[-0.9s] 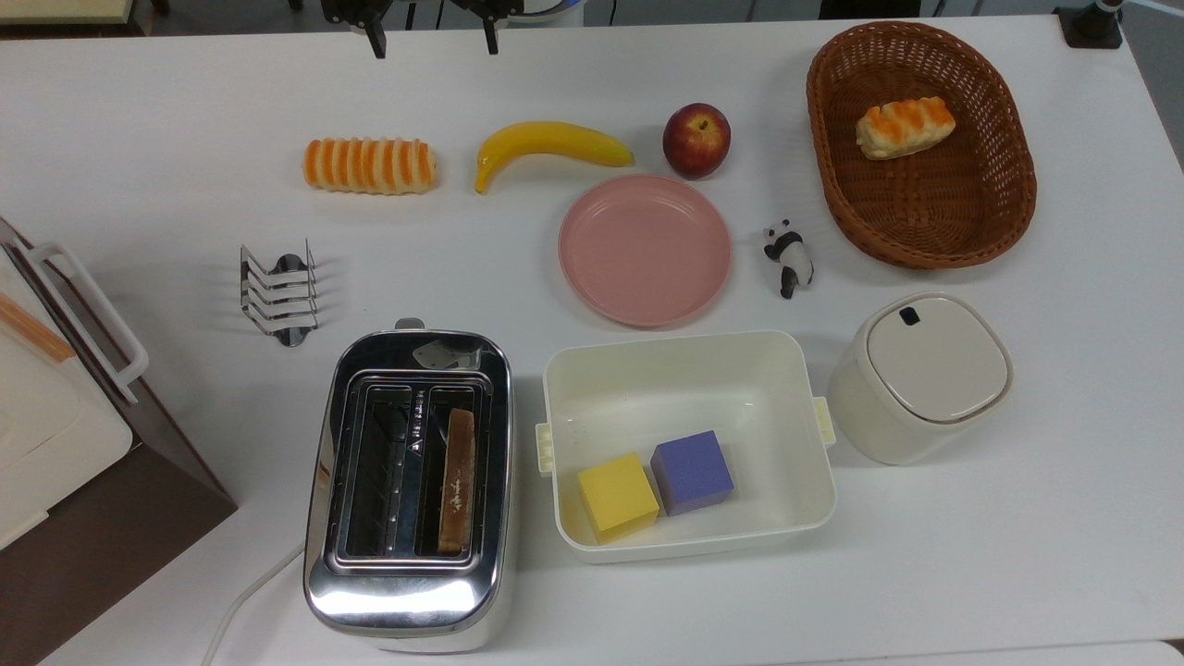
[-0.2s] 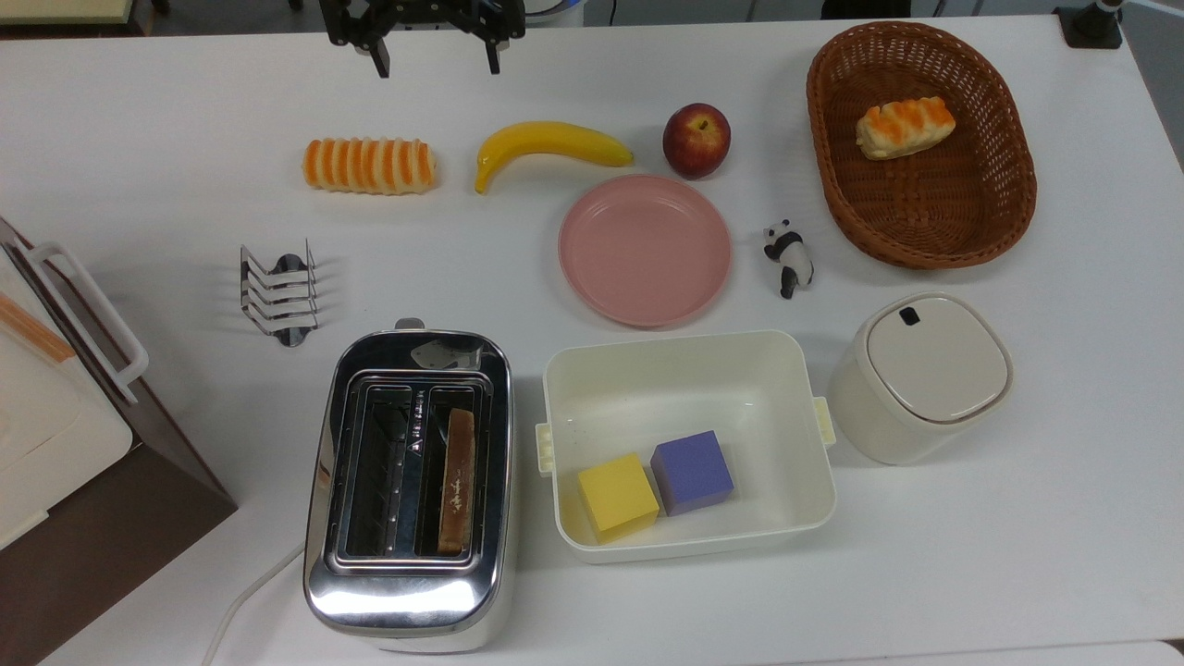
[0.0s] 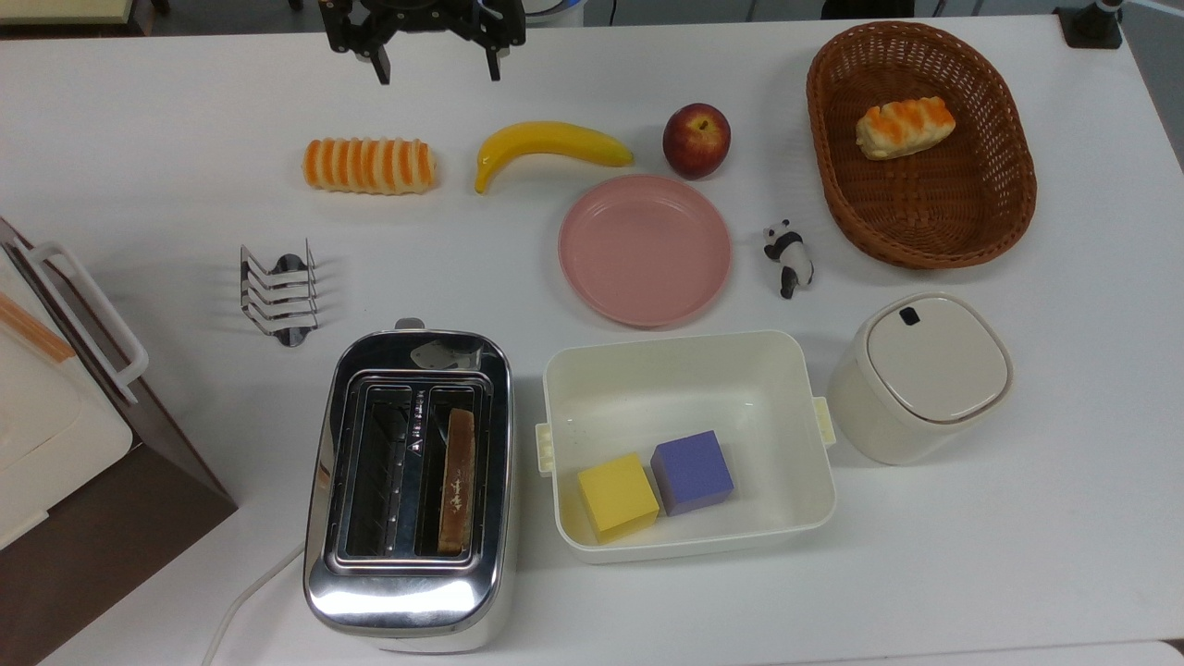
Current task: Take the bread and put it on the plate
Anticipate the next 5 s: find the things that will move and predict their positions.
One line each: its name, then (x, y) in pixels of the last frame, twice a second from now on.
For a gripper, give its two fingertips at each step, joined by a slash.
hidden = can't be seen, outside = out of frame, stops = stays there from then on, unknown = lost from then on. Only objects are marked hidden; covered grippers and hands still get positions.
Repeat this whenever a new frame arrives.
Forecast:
slice of brown bread: (457, 479) (457, 479) (457, 479) (457, 479) (457, 479) (457, 479) (454, 478) (433, 451) (458, 293) (591, 178) (630, 198)
gripper: (392, 76)/(492, 73) (388, 97)/(490, 95) (372, 127)/(476, 126) (353, 220)/(463, 222) (397, 342)/(501, 346) (414, 405)/(508, 412) (435, 437)/(472, 439) (412, 410)/(427, 411) (445, 221)/(458, 222) (586, 138)/(597, 135) (633, 171)/(642, 168)

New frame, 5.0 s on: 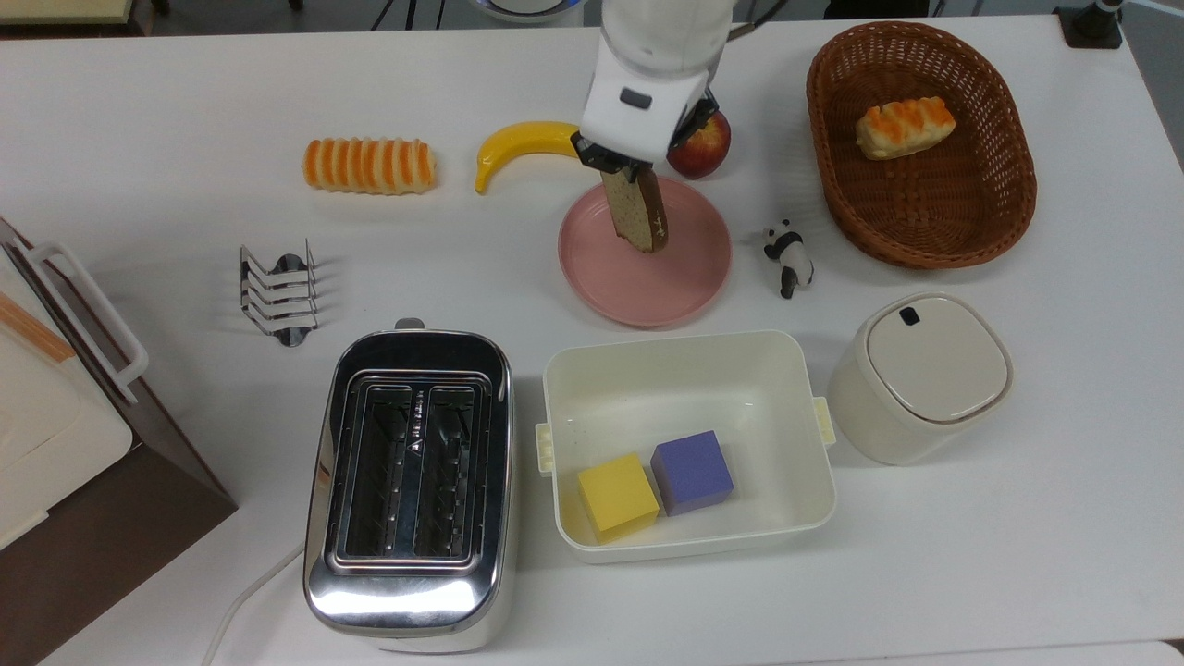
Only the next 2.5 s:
slice of brown bread: (633, 200) (602, 209) (625, 240) (642, 241) (649, 248) (649, 248)
gripper: (633, 172)/(641, 169) (606, 195)/(614, 192) (584, 207)/(641, 190) (609, 195)/(691, 180) (558, 181)/(648, 173) (429, 87)/(530, 98)

